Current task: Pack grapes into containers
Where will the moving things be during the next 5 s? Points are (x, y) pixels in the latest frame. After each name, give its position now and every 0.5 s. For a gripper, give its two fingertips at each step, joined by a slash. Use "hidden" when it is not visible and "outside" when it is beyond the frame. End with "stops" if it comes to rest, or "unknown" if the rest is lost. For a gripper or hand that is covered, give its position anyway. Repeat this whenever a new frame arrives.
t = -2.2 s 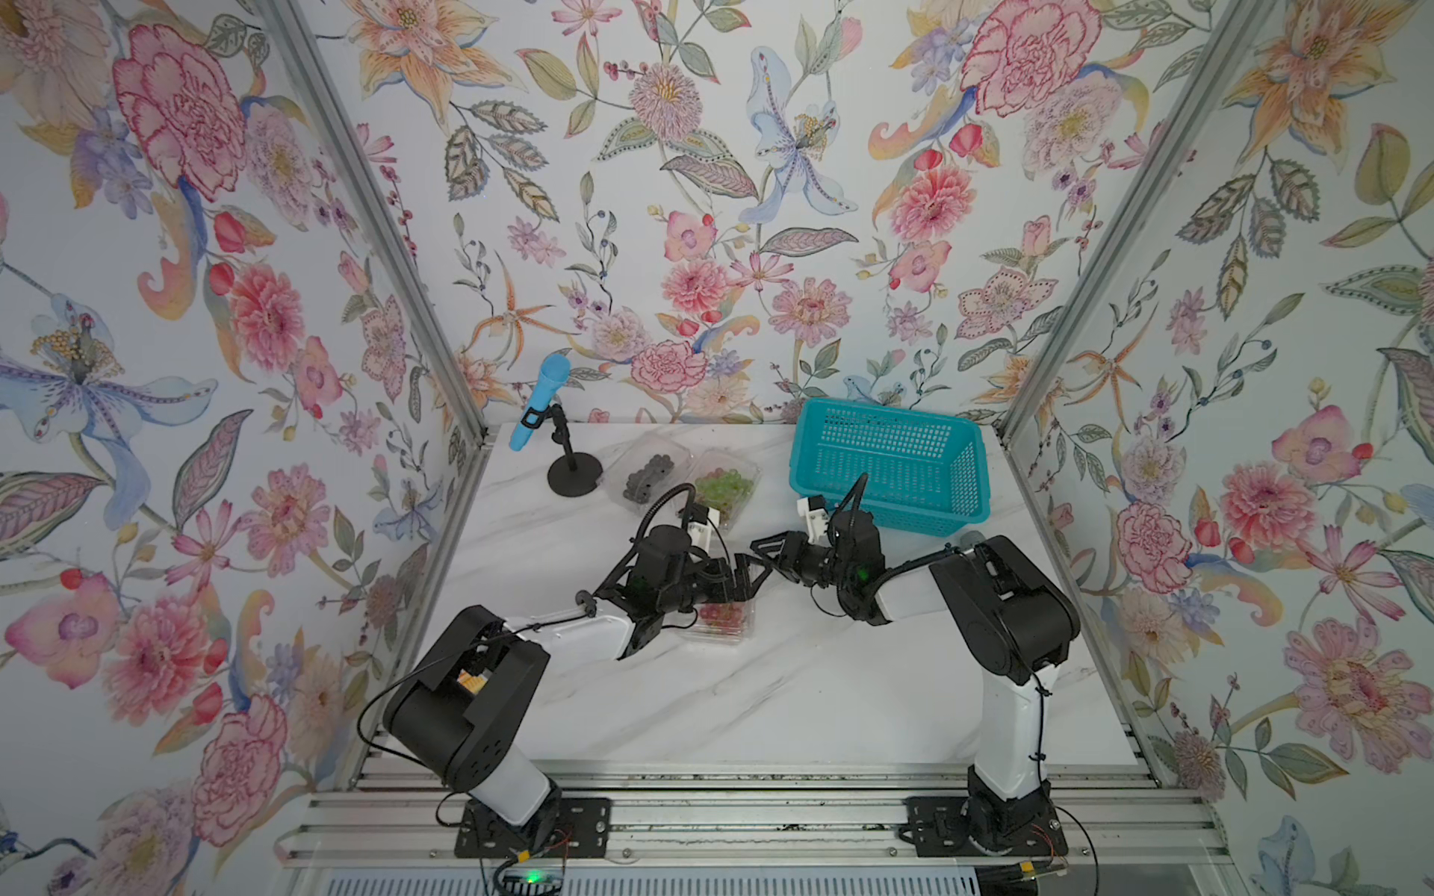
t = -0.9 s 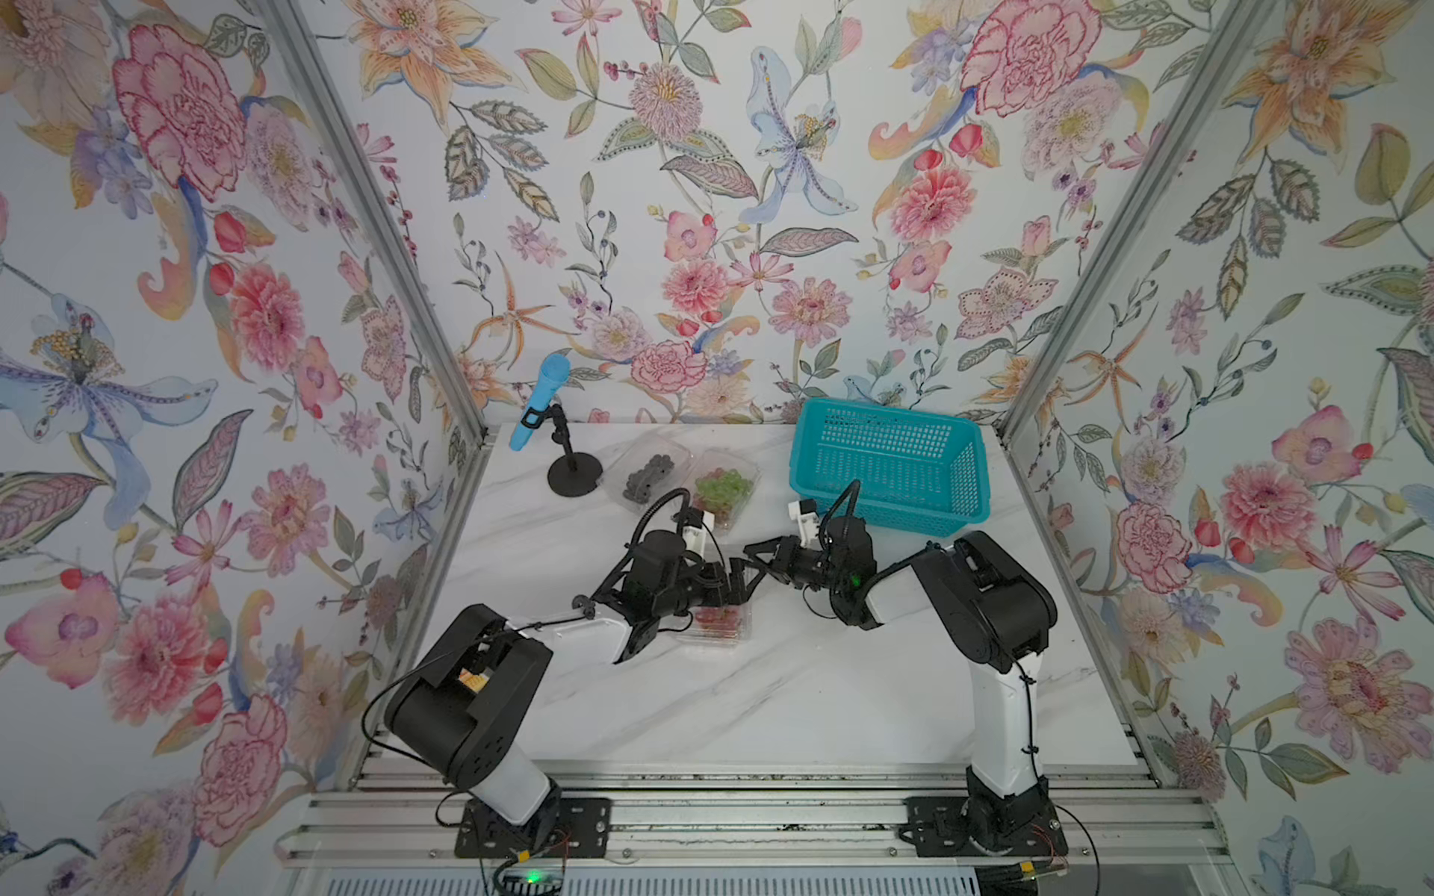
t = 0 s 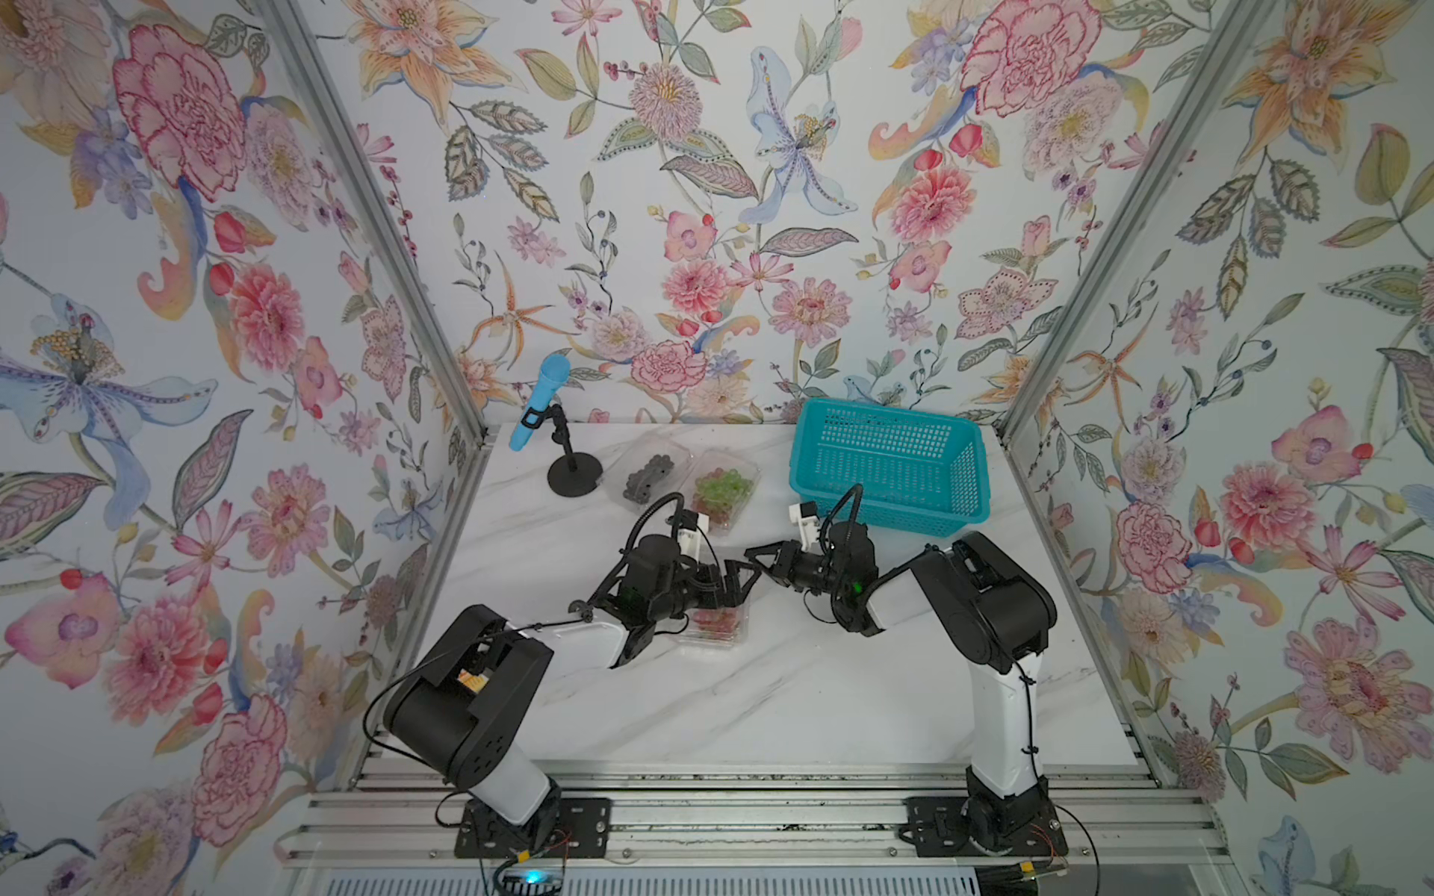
robot's left gripper: (718, 571)/(758, 570) (717, 570)/(757, 570) (718, 569)/(758, 570) (723, 570)/(762, 572) (724, 570)/(763, 572) (724, 570)/(763, 572) (724, 570)/(763, 572) (724, 570)/(763, 572) (724, 570)/(763, 573) (695, 559)/(739, 560) (687, 574)/(731, 575)

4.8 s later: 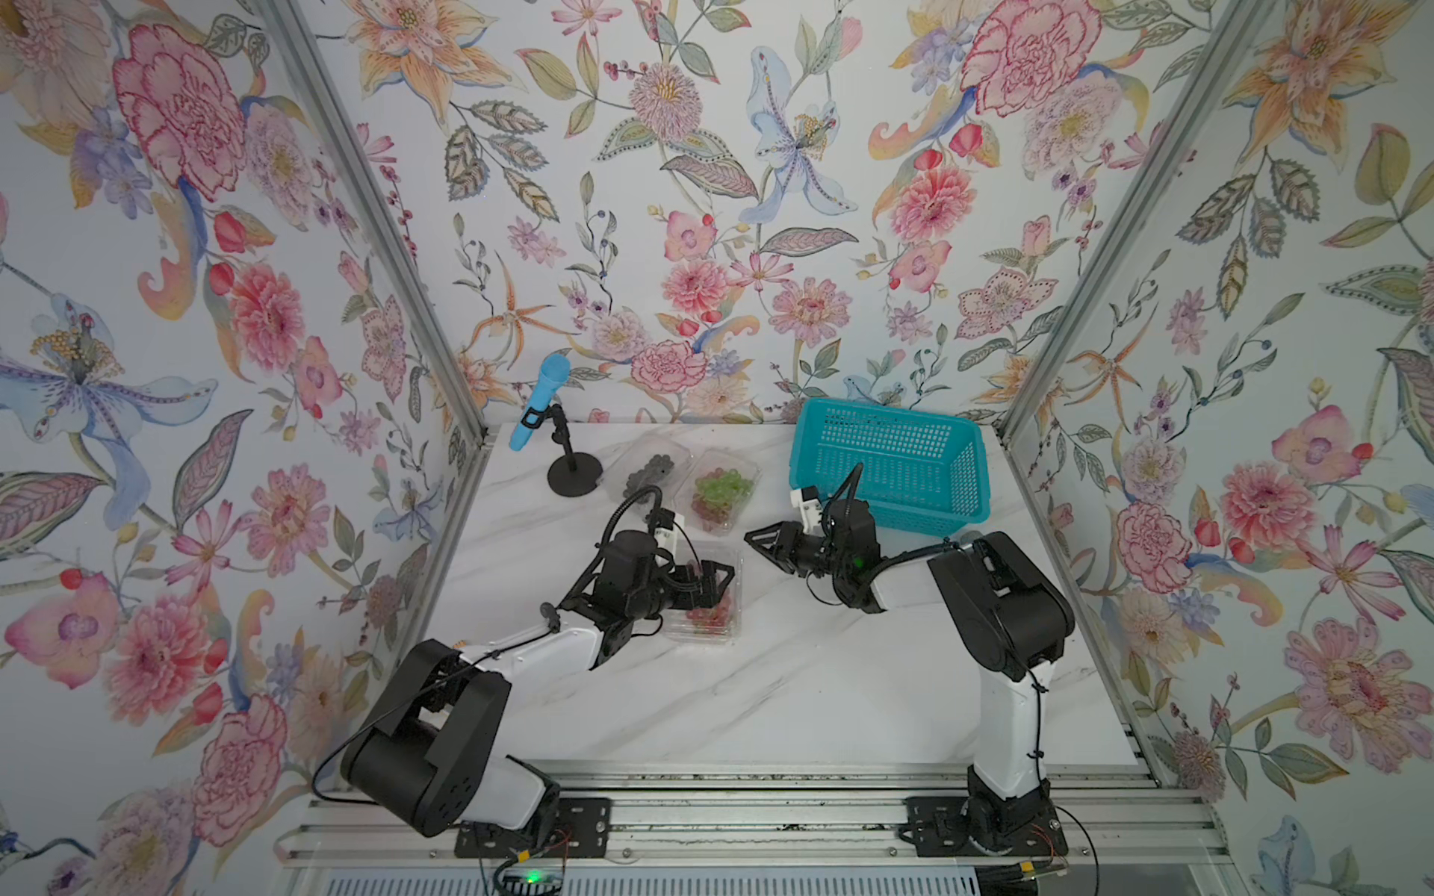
clear container of red grapes: (706, 600) (708, 596) (670, 598) (670, 602) (670, 601) (670, 600) (668, 600) stops
robot's left gripper: (690, 572)/(733, 572) (669, 573)/(714, 572) (643, 582)/(689, 578) (650, 572)/(695, 567) (654, 572)/(698, 568) (654, 572)/(698, 568) (656, 573)/(699, 570) (656, 573)/(699, 570) (656, 573)/(699, 570) (629, 532)/(681, 535) (516, 548)/(578, 541)
robot's right gripper: (744, 536)/(751, 544) (721, 591)/(736, 599) (686, 559)/(701, 566) (711, 603)/(726, 610) (715, 610)/(724, 615) (712, 615)/(718, 618) (708, 618)/(712, 621) (706, 616)/(708, 617) (705, 614)/(706, 615) (747, 557)/(771, 569) (905, 525)/(954, 546)

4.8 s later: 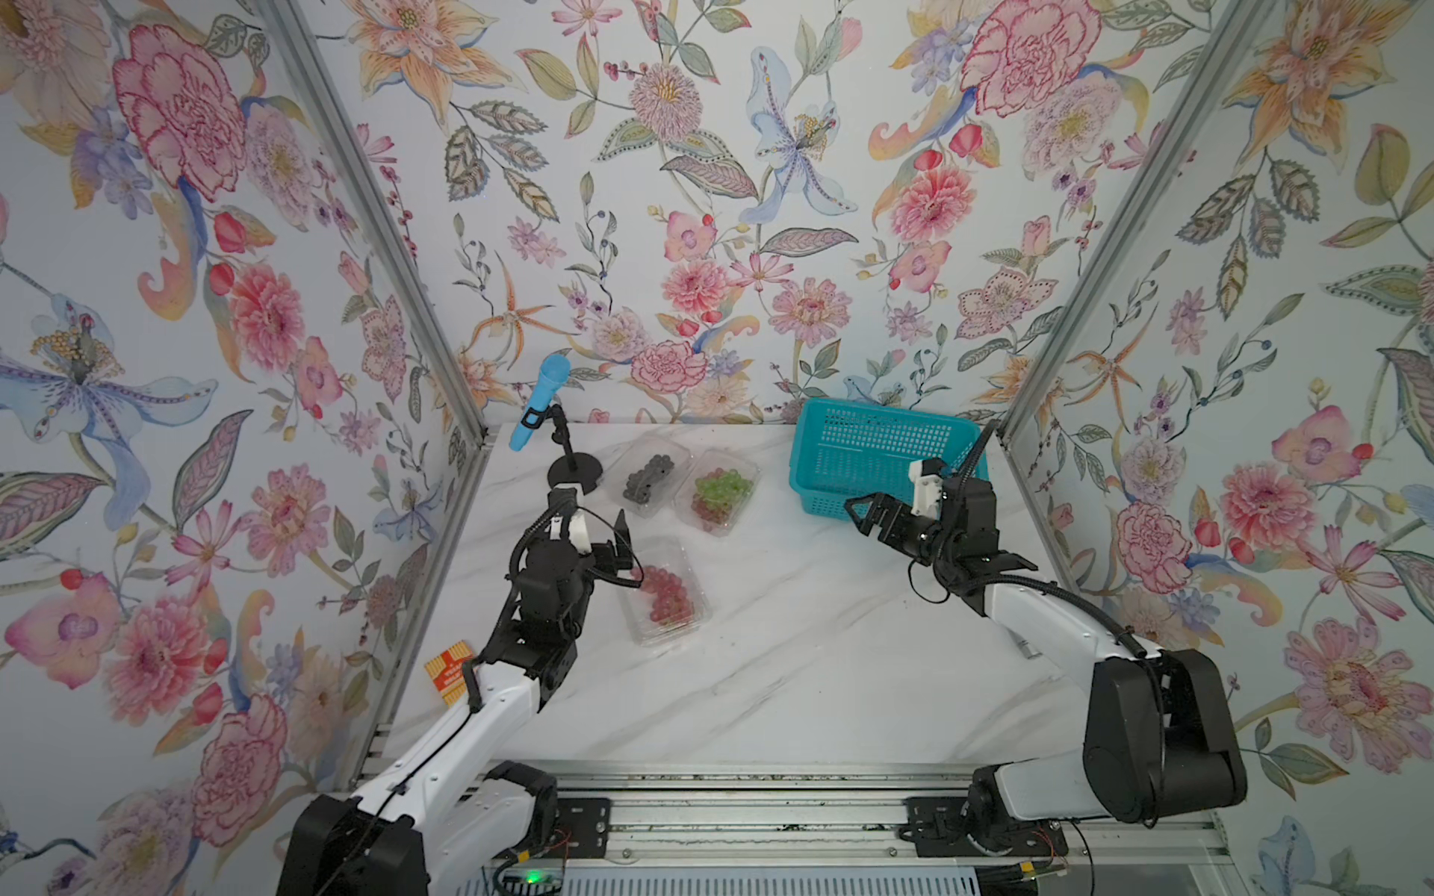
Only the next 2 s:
robot's left gripper: (560, 514)/(623, 513) (492, 565)/(553, 553) (497, 565)/(558, 557) stops
robot's right gripper: (844, 505)/(879, 523) (927, 565)/(985, 575) (919, 551)/(977, 553) stops

